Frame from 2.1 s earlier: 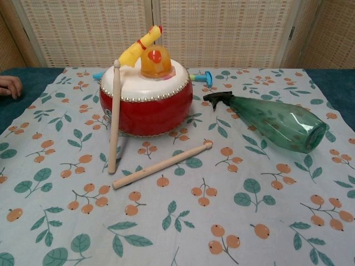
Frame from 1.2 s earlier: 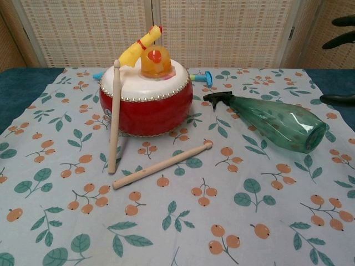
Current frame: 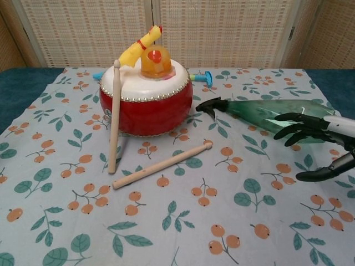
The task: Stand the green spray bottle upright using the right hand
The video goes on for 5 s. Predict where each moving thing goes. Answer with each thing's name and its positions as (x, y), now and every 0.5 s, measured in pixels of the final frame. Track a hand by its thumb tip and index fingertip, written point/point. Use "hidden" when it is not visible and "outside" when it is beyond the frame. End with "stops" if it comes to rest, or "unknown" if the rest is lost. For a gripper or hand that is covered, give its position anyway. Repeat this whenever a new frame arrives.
green spray bottle: (276, 117) (278, 109) (281, 105) (280, 103) (278, 101) (279, 102) (279, 102) (279, 102) (279, 102) (280, 107) (279, 111)
right robot hand: (297, 177)/(275, 118) (322, 158)/(303, 106) (326, 147)/(312, 99) (331, 134)/(318, 88) (330, 126)/(316, 80) (313, 100)/(300, 61) (252, 87)/(240, 54) (249, 114)/(232, 85) (246, 120)/(236, 99) (242, 120)/(241, 105) (243, 114)/(244, 98)

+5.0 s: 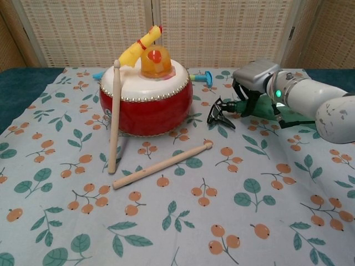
green spray bottle: (278, 111) (285, 99) (302, 79) (310, 82) (313, 84) (317, 86) (317, 86) (314, 83) stops
right robot hand: (242, 116)/(244, 100) (244, 89)/(250, 70) (302, 58)/(310, 34) (320, 54)/(335, 33) (328, 51)/(341, 33) (341, 48)/(351, 33) (339, 48)/(351, 33) (329, 58)/(346, 38) (324, 71)/(346, 40) outside outside

